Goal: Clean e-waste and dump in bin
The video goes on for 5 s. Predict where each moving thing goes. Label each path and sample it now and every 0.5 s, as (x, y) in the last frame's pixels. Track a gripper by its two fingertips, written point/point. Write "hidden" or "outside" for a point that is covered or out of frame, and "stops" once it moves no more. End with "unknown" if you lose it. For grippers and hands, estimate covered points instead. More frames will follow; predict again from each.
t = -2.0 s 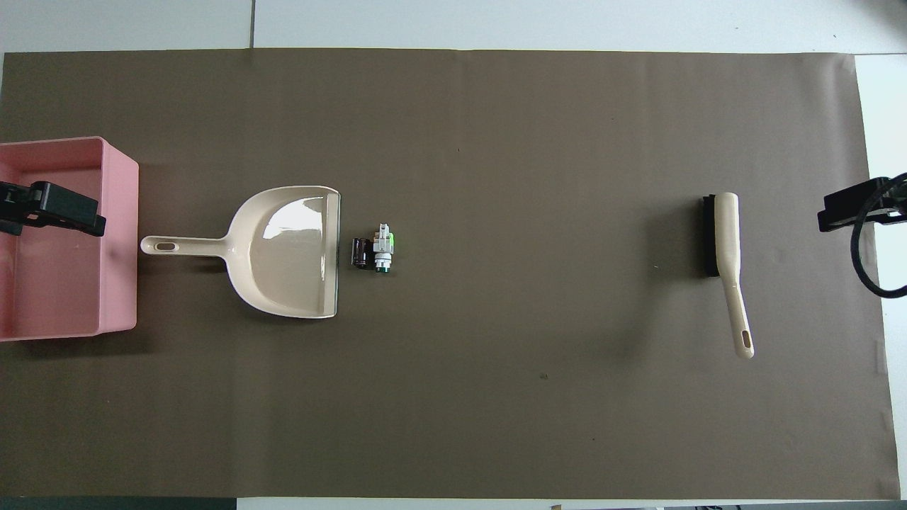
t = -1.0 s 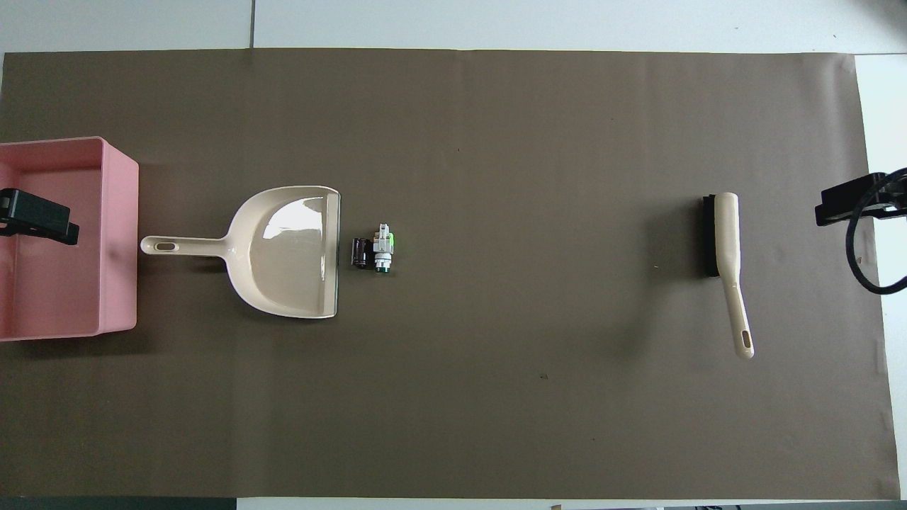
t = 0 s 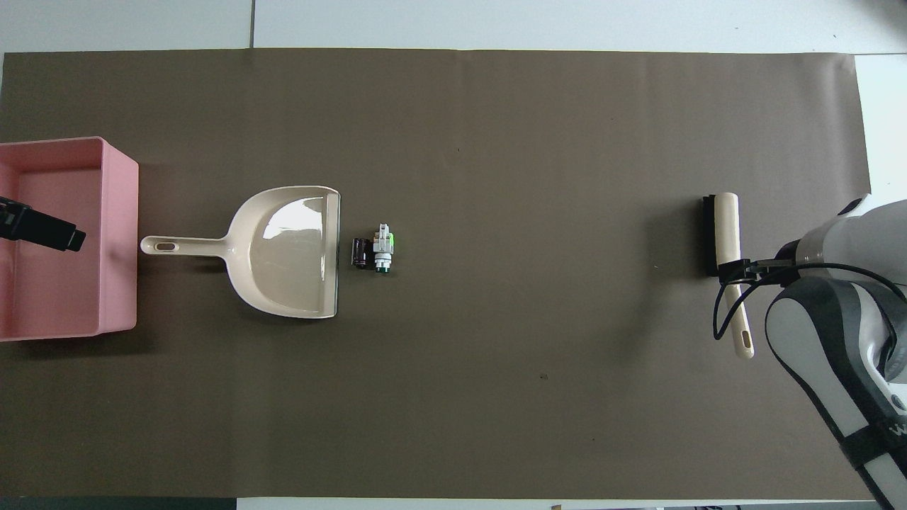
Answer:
beige dustpan: (266, 251) (266, 251) (266, 251) (266, 251) (266, 251) (266, 251) (266, 251) (266, 245) (273, 252) (285, 254) (286, 258)
beige hand brush with black bristles: (728, 266) (728, 266) (728, 266) (731, 263) (720, 231) (642, 210) (563, 200) (478, 217) (429, 251) (381, 284) (337, 295)
black cylindrical capacitor: (361, 252) (361, 252) (361, 252) (361, 252) (361, 252) (361, 252) (361, 252) (361, 252) (361, 252) hidden (279, 259)
white and green push-button switch: (384, 248) (384, 248) (384, 248) (384, 248) (384, 248) (384, 248) (384, 248) (384, 248) (384, 248) hidden (315, 269)
robot's left gripper: (68, 239)/outside (70, 253)/(29, 195) (125, 268)/(115, 208) (174, 278)/(170, 224) (198, 271)/(194, 221) (196, 276)/(194, 229) (201, 270)/(198, 234) (201, 253)/(200, 236) (205, 258)/(205, 240) (216, 261)/(215, 243) (217, 266)/(216, 248)
robot's right gripper: (781, 279)/(725, 277) (766, 303)/(714, 299) (758, 304)/(716, 301) (741, 299)/(727, 298) (732, 268)/(716, 267) (663, 251)/(647, 254) (583, 240)/(566, 242) (504, 255)/(489, 258) (455, 282)/(441, 285) (410, 316)/(396, 319) (353, 336)/(338, 338)

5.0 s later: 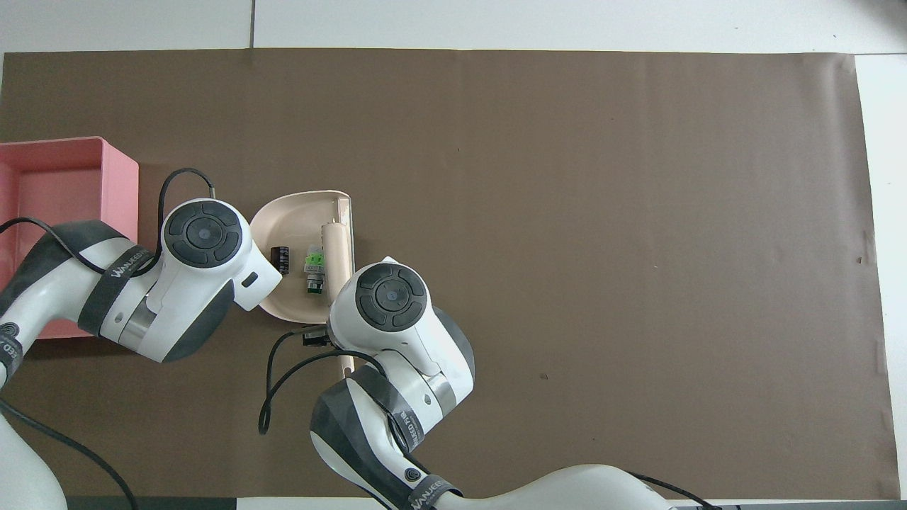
beige dustpan: (286, 258) (281, 257) (281, 252) (200, 236) (66, 206) (7, 220) (3, 232) (3, 237) hidden (145, 242) (231, 265)
beige hand brush with black bristles: (337, 295) (326, 293) (447, 239) (616, 222) (737, 244) (740, 265) (740, 270) stops
black cylindrical capacitor: (279, 259) (268, 259) (268, 255) (188, 242) (59, 215) hidden hidden (87, 259) (71, 265) hidden (89, 256)
white and green push-button switch: (315, 269) (304, 268) (307, 264) (230, 249) (98, 223) (12, 237) (7, 244) hidden hidden hidden hidden
robot's left gripper: (217, 266)/(216, 248) (216, 265)/(215, 247) (218, 262)/(217, 245) (140, 248)/(139, 229) outside outside outside outside outside (8, 238)/(9, 216) (169, 271)/(169, 252)
robot's right gripper: (353, 336)/(338, 338) (334, 333)/(319, 334) (446, 288)/(429, 287) (649, 249)/(632, 249) (753, 281)/(738, 281) (754, 301)/(740, 302) (756, 305)/(741, 306) (761, 307)/(746, 308) (768, 307)/(741, 309) (787, 293)/(735, 298) (841, 222)/(778, 229)

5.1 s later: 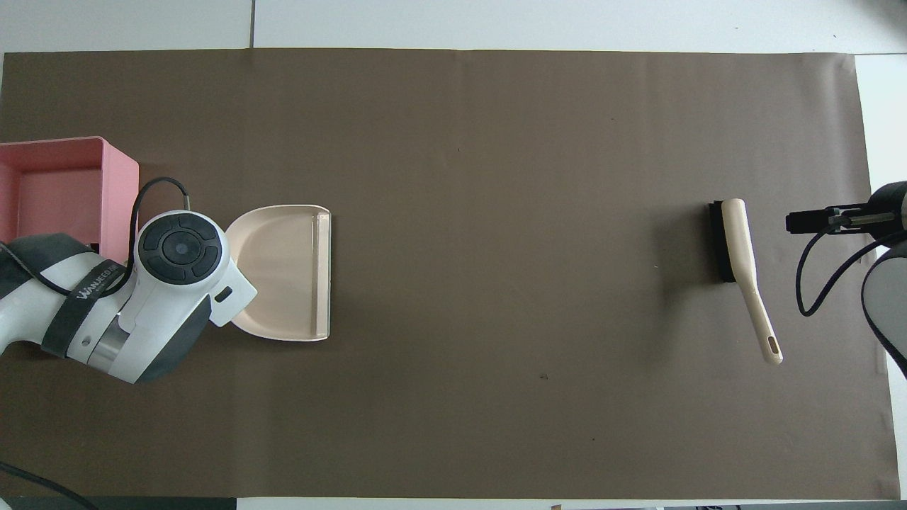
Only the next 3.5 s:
beige dustpan: (259, 272) (273, 276) (283, 278) stops
robot's left gripper: (184, 276)/(185, 257) (202, 279)/(203, 261) (216, 282)/(218, 261) (202, 292)/(186, 243) (202, 289)/(153, 258) (144, 252)/(80, 241) (57, 234)/outside (53, 231)/outside
robot's right gripper: (859, 216)/(793, 220) outside/(875, 203) outside/(866, 217) outside/(835, 224) outside/(836, 226) outside/(829, 227) outside/(824, 227) (897, 235)/(813, 229)

